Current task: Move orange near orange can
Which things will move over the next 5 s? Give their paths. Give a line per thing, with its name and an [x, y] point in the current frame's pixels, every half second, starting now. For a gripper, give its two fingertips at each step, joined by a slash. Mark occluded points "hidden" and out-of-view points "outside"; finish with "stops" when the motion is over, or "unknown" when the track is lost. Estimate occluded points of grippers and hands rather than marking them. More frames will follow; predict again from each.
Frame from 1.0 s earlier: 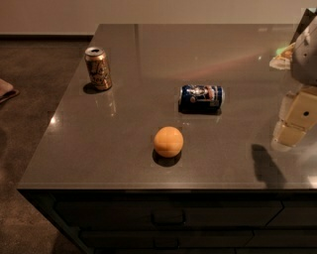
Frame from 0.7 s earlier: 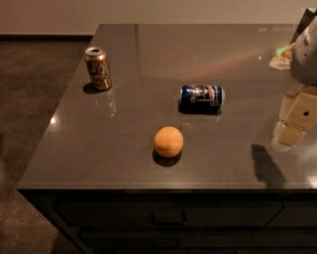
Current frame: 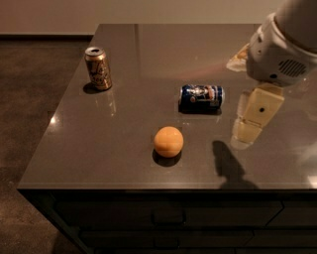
orange fruit: [168, 142] [168, 142] [168, 142] [168, 142] [168, 142] [168, 142] [167, 140] [165, 137] [157, 126] [143, 114] [134, 108]
robot gripper: [239, 146]/[229, 66] [200, 161]/[192, 81] [171, 173]/[163, 96] [171, 175]/[160, 100] [170, 177]/[157, 105] [173, 173]/[160, 111] [172, 165]/[161, 116] [168, 155]/[161, 121] [158, 142]/[154, 113] [143, 130]/[142, 101] [133, 125]/[134, 95]

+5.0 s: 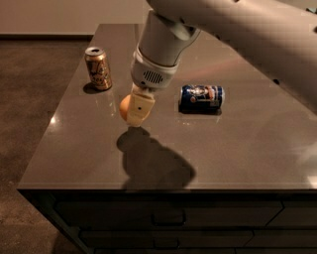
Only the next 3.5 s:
orange fruit: [134, 108] [132, 101] [126, 92] [121, 86] [119, 87] [117, 87] stops
robot gripper: [133, 125]/[134, 95] [130, 116]/[131, 89] [122, 105]/[125, 80] [116, 98]/[121, 75] [113, 98]/[119, 76] [111, 99]/[116, 77] [109, 102]/[116, 73] [108, 106]/[117, 67]

